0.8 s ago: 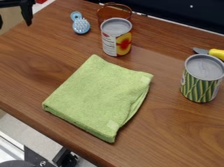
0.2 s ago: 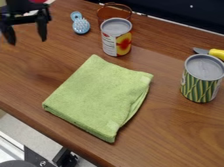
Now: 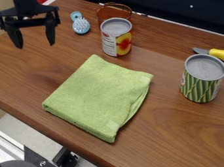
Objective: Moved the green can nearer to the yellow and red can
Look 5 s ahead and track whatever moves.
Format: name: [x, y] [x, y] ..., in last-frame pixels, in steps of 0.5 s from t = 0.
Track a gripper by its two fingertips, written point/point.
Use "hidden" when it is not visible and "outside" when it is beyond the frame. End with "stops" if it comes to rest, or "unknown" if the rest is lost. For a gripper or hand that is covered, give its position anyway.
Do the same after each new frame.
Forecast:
green bean can: [202, 78] [202, 78] [202, 78] [202, 78] [202, 78] [201, 76] [196, 71] [185, 64] [172, 56] [160, 47] [150, 40]
black robot gripper: [20, 48]/[52, 45] [63, 69]/[96, 62] [108, 87]/[143, 79] [157, 105]/[191, 94] [184, 115]/[216, 101] [196, 109]/[223, 96] [196, 102]/[223, 90] [182, 93]/[209, 82] [168, 79]/[194, 72] [155, 62]/[181, 60] [142, 55]/[168, 53]

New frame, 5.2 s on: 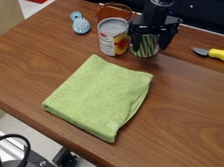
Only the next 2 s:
black robot gripper: [135, 52]/[162, 50] [146, 52]/[173, 48] [145, 58]/[171, 50] [126, 58]/[152, 49] [107, 58]/[134, 47]

